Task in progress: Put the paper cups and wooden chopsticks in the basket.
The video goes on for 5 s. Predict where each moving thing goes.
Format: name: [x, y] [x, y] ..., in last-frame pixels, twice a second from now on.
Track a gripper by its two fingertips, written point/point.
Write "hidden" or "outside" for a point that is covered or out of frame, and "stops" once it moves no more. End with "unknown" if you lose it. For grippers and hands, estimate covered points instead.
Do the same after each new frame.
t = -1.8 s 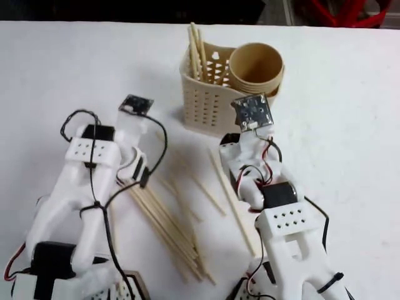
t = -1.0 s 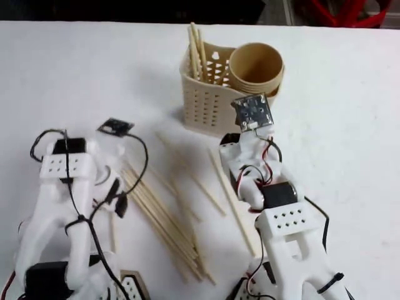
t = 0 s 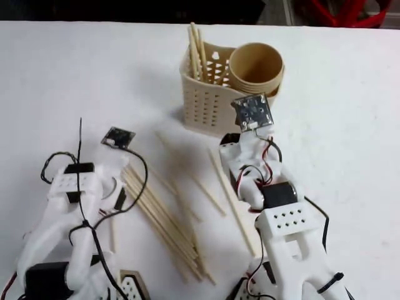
wooden chopstick: [113, 228] [113, 228] [113, 228] [113, 228] [113, 228] [109, 225] [108, 204] [112, 151] [138, 75] [186, 44] [198, 46]
wooden chopstick: [155, 231] [155, 231] [155, 234] [156, 239] stops
left gripper: [119, 201]/[104, 196] [119, 186]/[103, 183] [121, 184]/[104, 182] [124, 195]/[106, 194] [124, 195]/[107, 194] [117, 194]/[109, 193] [115, 170]/[111, 169] [116, 115]/[111, 115] [142, 38]/[136, 37] [190, 15]/[184, 13] [162, 33]/[151, 31]

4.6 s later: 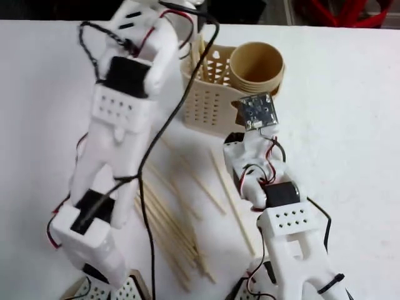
wooden chopstick: [196, 41] [198, 48] [200, 55] [201, 62] [201, 62] [201, 62] [201, 62] [201, 62] [201, 62] hidden hidden
wooden chopstick: [164, 181] [164, 181] [164, 181] [164, 181] [164, 181] [164, 181] [164, 173] [160, 130] [155, 87] hidden hidden
wooden chopstick: [188, 222] [188, 222] [188, 222] [188, 222] [188, 222] [187, 222] [183, 220] [175, 215] [166, 211] [163, 209] [163, 209]
left gripper: [200, 14]/[194, 11] [152, 37]/[141, 36] [104, 61]/[87, 60] [56, 84]/[34, 84] [62, 127]/[51, 128] [86, 174]/[78, 175] [86, 183]/[79, 184] stops
right gripper: [234, 137]/[241, 136] [225, 146]/[233, 143] [217, 154]/[225, 150] [209, 162]/[217, 157] [183, 181]/[195, 173] [172, 191]/[183, 182] [169, 182]/[178, 175] [164, 142]/[171, 137] [158, 102]/[165, 99] [171, 59]/[177, 56] [196, 12]/[203, 10]

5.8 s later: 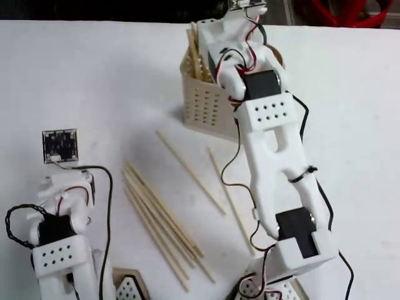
wooden chopstick: [191, 173] [191, 173] [191, 173] [191, 173] [191, 173] [191, 172] [183, 178] [178, 179] [178, 179] [177, 177] [171, 162]
wooden chopstick: [231, 202] [231, 202] [231, 202] [231, 202] hidden [217, 201] [214, 206] [214, 211] [213, 208] [202, 199] [198, 193]
right gripper: [206, 26]/[220, 22] [219, 66]/[235, 62] [208, 136]/[223, 130] [205, 184]/[220, 176] [201, 201]/[217, 191] [200, 197]/[211, 189] [193, 195]/[202, 188] [188, 182]/[200, 174] [178, 194]/[191, 185] [178, 183]/[185, 178] [172, 167]/[177, 163]

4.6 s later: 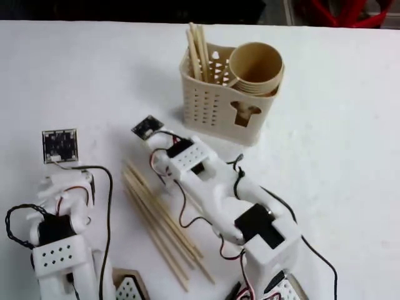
wooden chopstick: [177, 177] [170, 159] [180, 75] [186, 25] hidden [209, 86] stops
wooden chopstick: [200, 197] [197, 193] [202, 169] [204, 156] stops
wooden chopstick: [165, 209] [165, 209] [165, 209] [165, 209] [165, 209] [165, 209] [165, 209] [165, 209] [170, 208] [174, 207] [168, 198]
wooden chopstick: [159, 211] [159, 211] [159, 211] [159, 211] [159, 211] [159, 211] [159, 211] [159, 211] [161, 211] [162, 208] [157, 202]
wooden chopstick: [159, 219] [159, 219] [159, 219] [159, 219] [159, 219] [159, 219] [159, 219] [159, 219] [159, 218] [159, 215] [154, 204]
wooden chopstick: [178, 234] [178, 234] [178, 234] [178, 234] [178, 234] [178, 234] [178, 234] [178, 234] [179, 234] [181, 233] [174, 225]
left gripper: [86, 184]/[79, 186] [86, 184]/[79, 186] [86, 184]/[79, 186] [86, 184]/[79, 186] [86, 184]/[78, 185] [83, 180]/[76, 181] [95, 176]/[84, 176] [128, 181]/[108, 179] [153, 192]/[130, 189] [160, 186]/[137, 183] [157, 172]/[140, 170]
right gripper: [179, 180]/[184, 176] [170, 164]/[175, 160] [179, 80]/[185, 78] [190, 21]/[198, 19] [204, 16]/[214, 14] [208, 80]/[220, 75] [224, 123]/[236, 119] [241, 132]/[252, 130] stops

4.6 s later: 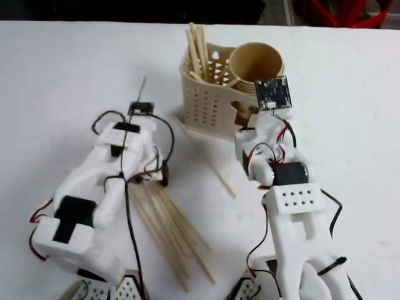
wooden chopstick: [175, 206] [166, 196] [157, 185] [156, 179] [159, 174] [162, 170] stops
wooden chopstick: [162, 208] [156, 200] [149, 193] [147, 191] stops
wooden chopstick: [159, 214] [153, 202] [146, 189] hidden hidden hidden hidden [200, 28] hidden hidden [201, 81]
wooden chopstick: [182, 232] [172, 223] [162, 213] [158, 208] [158, 207] stops
wooden chopstick: [159, 227] [155, 228] [151, 229] stops
wooden chopstick: [168, 209] [161, 205] [154, 201] stops
left gripper: [161, 184]/[138, 181] [157, 170]/[140, 168] [152, 156]/[143, 154] [152, 123]/[146, 122] [154, 79]/[148, 78] [157, 35]/[151, 33] [189, 10]/[179, 8] [211, 6]/[190, 3] [205, 36]/[182, 26] [182, 98]/[162, 89] [159, 159]/[142, 151]

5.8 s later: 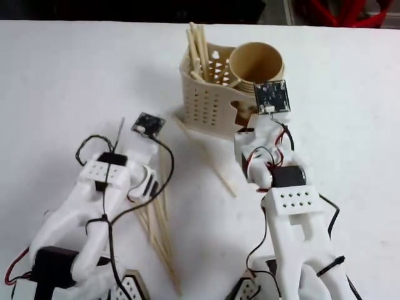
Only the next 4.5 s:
wooden chopstick: [162, 169] [166, 169] [166, 169] [169, 168] stops
wooden chopstick: [146, 191] [151, 191] [151, 191] [150, 191] [144, 192] [136, 193] stops
wooden chopstick: [158, 205] [164, 202] [166, 206] stops
wooden chopstick: [149, 229] [151, 232] [151, 234] [143, 234] [139, 234] stops
wooden chopstick: [153, 241] [156, 244] [156, 244] [144, 243] [135, 242] stops
wooden chopstick: [154, 201] [157, 200] [157, 200] [153, 194] [150, 175] [146, 114] [163, 44] [191, 20] [202, 40] [204, 61]
left gripper: [152, 197]/[135, 190] [161, 196]/[143, 189] [161, 197]/[143, 191] [156, 194]/[146, 190] [153, 177]/[148, 174] [149, 119]/[143, 117] [166, 49]/[160, 47] [195, 23]/[188, 20] [196, 34]/[180, 29] [154, 61]/[128, 54]

